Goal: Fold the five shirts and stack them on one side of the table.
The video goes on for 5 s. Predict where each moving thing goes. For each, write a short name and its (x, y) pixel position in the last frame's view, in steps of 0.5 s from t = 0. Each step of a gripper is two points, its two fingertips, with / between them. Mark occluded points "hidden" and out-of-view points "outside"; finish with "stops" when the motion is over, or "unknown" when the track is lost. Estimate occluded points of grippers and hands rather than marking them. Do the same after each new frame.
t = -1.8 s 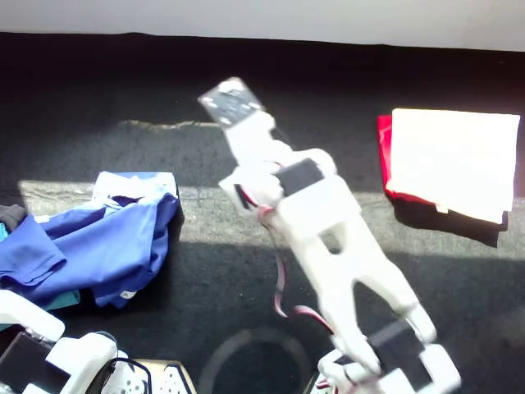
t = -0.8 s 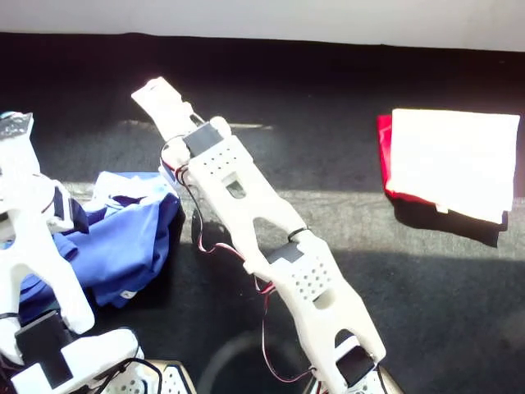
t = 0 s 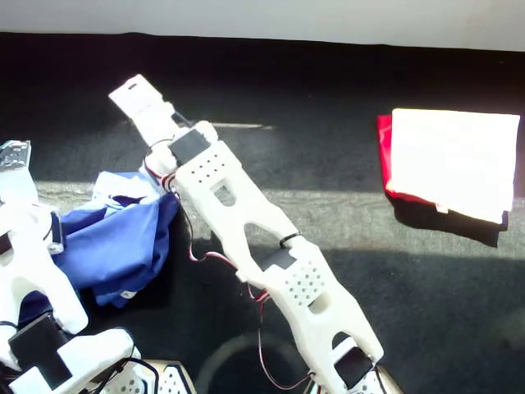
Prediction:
blue T-shirt: (93, 243) (92, 244) (104, 231) (168, 182) (212, 177) (224, 212) (226, 236) (214, 241) (207, 241) (199, 221) (189, 199)
left gripper: (53, 259)/(39, 256) (34, 263)/(30, 263) (32, 253)/(27, 253) (83, 197)/(79, 197) (122, 175)/(117, 175) (130, 194)/(126, 193) (118, 204)/(113, 203) (82, 200)/(77, 200) (75, 198)/(71, 198) (73, 198)/(68, 198) (67, 196)/(62, 196)
right gripper: (153, 188)/(173, 171) (139, 213)/(145, 207) (158, 184)/(163, 181) (235, 121)/(240, 119) (283, 123)/(293, 119) (295, 172)/(310, 166) (285, 207)/(306, 198) (251, 217)/(274, 207) (258, 213)/(263, 210) (254, 168)/(260, 166) (250, 138)/(258, 135)

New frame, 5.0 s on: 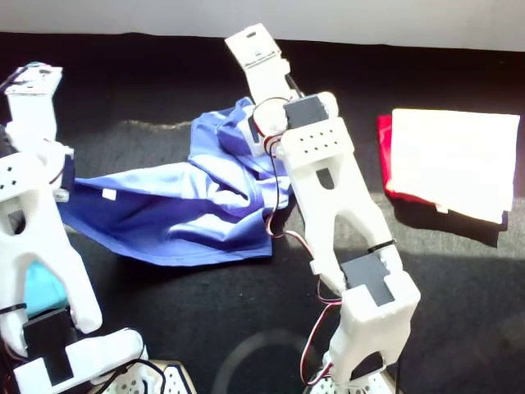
blue T-shirt: (189, 199) (180, 200) (174, 201) (182, 196) (185, 194) (186, 193) (187, 193) (187, 193) (186, 194) (189, 193) (211, 171)
left gripper: (67, 196)/(62, 196) (49, 202)/(44, 202) (34, 207)/(29, 207) (33, 207)/(28, 207) (33, 207)/(28, 207) (33, 207)/(28, 207) (33, 207)/(28, 207) (33, 207)/(28, 207) (35, 206)/(30, 206) (45, 198)/(40, 198) (67, 143)/(61, 143)
right gripper: (250, 138)/(258, 135) (240, 150)/(250, 146) (238, 154)/(250, 149) (274, 124)/(282, 122) (280, 122)/(290, 120) (267, 139)/(281, 135) (253, 156)/(272, 149) (248, 160)/(258, 156) (250, 154)/(255, 152) (268, 121)/(274, 119) (341, 57)/(348, 56)

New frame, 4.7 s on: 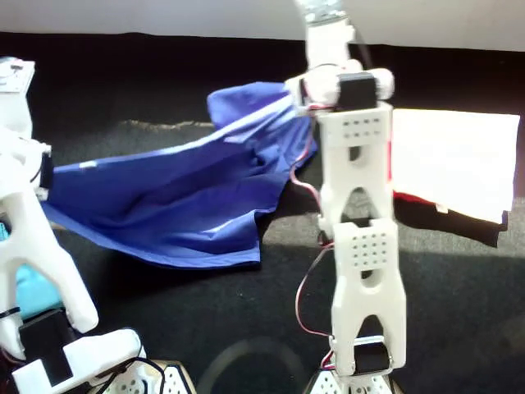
blue T-shirt: (193, 187) (223, 160) (221, 141) (255, 215) (267, 271) (264, 241) (250, 197) (231, 195) (234, 201) (238, 210) (240, 222)
left gripper: (49, 187)/(44, 187) (79, 113)/(72, 113) (40, 80)/(33, 80) (39, 123)/(31, 123) (24, 179)/(15, 180) (33, 163)/(25, 164) (68, 120)/(61, 120) (90, 93)/(84, 93) (112, 105)/(107, 104) (123, 146)/(118, 144) (116, 160)/(111, 158)
right gripper: (302, 95)/(308, 94) (367, 32)/(375, 30) (416, 25)/(430, 24) (482, 96)/(489, 96) (523, 213)/(523, 219) (520, 117)/(523, 118) (464, 6)/(477, 6) (353, 40)/(361, 39) (333, 63)/(340, 62) (328, 112)/(335, 111) (335, 108)/(341, 107)

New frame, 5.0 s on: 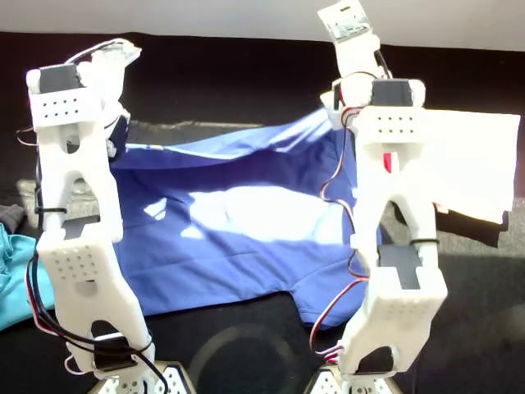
blue T-shirt: (240, 222) (242, 228) (245, 234) (246, 240) (246, 245) (246, 246) (245, 247) (244, 248) (242, 247) (241, 236) (240, 210)
left gripper: (116, 160)/(111, 158) (114, 193)/(109, 190) (119, 235)/(114, 233) (122, 265)/(117, 262) (123, 275)/(117, 272) (123, 284)/(112, 280) (132, 288)/(104, 281) (131, 264)/(106, 257) (124, 226)/(114, 222) (120, 207)/(114, 204) (122, 177)/(115, 175)
right gripper: (335, 108)/(341, 107) (350, 125)/(357, 124) (367, 212)/(374, 212) (377, 275)/(384, 275) (377, 294)/(384, 294) (375, 300)/(387, 300) (370, 301)/(393, 303) (349, 268)/(369, 267) (320, 218)/(331, 215) (309, 198)/(318, 196) (313, 169)/(321, 166)

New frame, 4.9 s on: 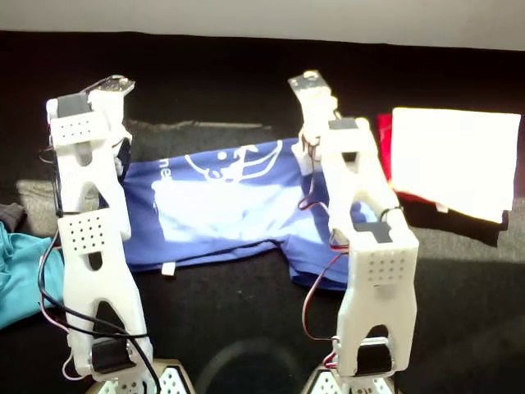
left gripper: (123, 181)/(116, 178) (117, 165)/(111, 163) (120, 190)/(113, 186) (135, 239)/(128, 237) (140, 250)/(133, 249) stops
right gripper: (310, 172)/(318, 169) (323, 158)/(331, 155) (330, 157)/(338, 154) (332, 179)/(340, 176) (324, 258)/(333, 256) (340, 268)/(349, 264) (352, 263)/(363, 256) (326, 274)/(345, 258) (323, 294)/(344, 276) (323, 301)/(333, 292) (325, 273)/(332, 266)

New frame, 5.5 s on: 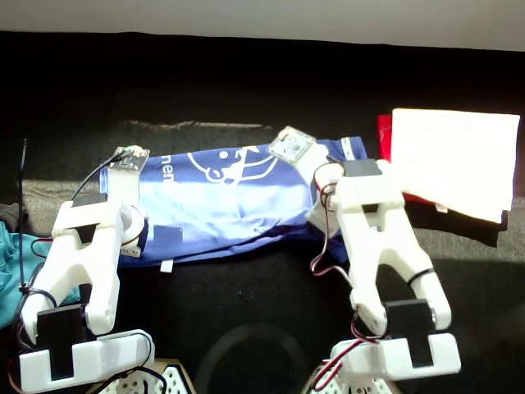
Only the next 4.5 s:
left gripper: (142, 253)/(135, 251) (142, 253)/(135, 251) (142, 253)/(135, 251) (142, 253)/(135, 251) (142, 253)/(135, 251) (142, 253)/(135, 251) (142, 252)/(134, 250) (141, 249)/(133, 249) (140, 247)/(132, 247) (133, 228)/(107, 238)
right gripper: (326, 235)/(332, 230) (311, 181)/(317, 176) (321, 169)/(332, 164) (280, 178)/(292, 171) (250, 211)/(261, 204) (248, 219)/(258, 211) (246, 201)/(256, 194) (247, 182)/(256, 174) (247, 163)/(257, 155) (250, 166)/(260, 159)

